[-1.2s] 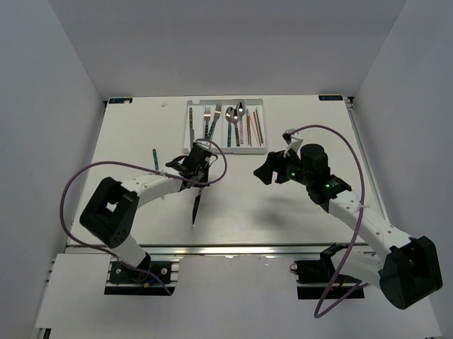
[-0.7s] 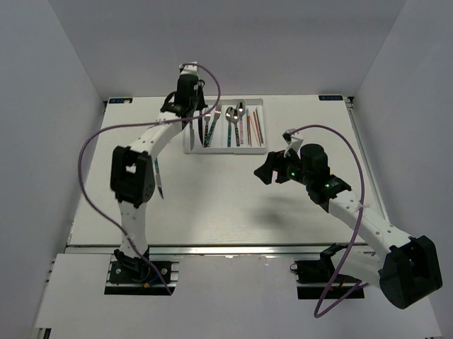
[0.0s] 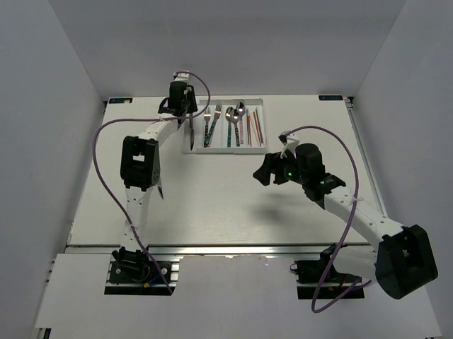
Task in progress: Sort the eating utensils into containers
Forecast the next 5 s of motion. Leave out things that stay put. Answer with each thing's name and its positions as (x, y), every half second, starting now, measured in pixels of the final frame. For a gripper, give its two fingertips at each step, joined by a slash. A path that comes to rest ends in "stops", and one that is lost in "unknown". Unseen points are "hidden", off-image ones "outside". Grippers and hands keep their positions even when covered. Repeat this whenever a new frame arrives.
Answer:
green-handled knife: (158, 174) (158, 174) (158, 174) (159, 174) (164, 166) (185, 113) (193, 114) (194, 125) (194, 129) stops
robot's left gripper: (189, 104)/(196, 104) (155, 102)/(176, 96) (144, 158)/(159, 152) (151, 160)/(155, 158) (154, 153)/(154, 153) (182, 88)/(182, 88) (193, 92)/(193, 92) (187, 99)/(196, 98) (142, 109)/(164, 99) (112, 168)/(137, 157) (109, 173)/(134, 160)
robot's right gripper: (254, 174)/(269, 170) (253, 174)/(268, 170) (252, 176)/(266, 172) (252, 177)/(266, 172) (252, 177)/(266, 172) (252, 176)/(266, 171) (254, 175)/(268, 171) (254, 176)/(269, 171) (272, 163)/(293, 161) (307, 162)/(333, 162) (304, 170)/(329, 171)

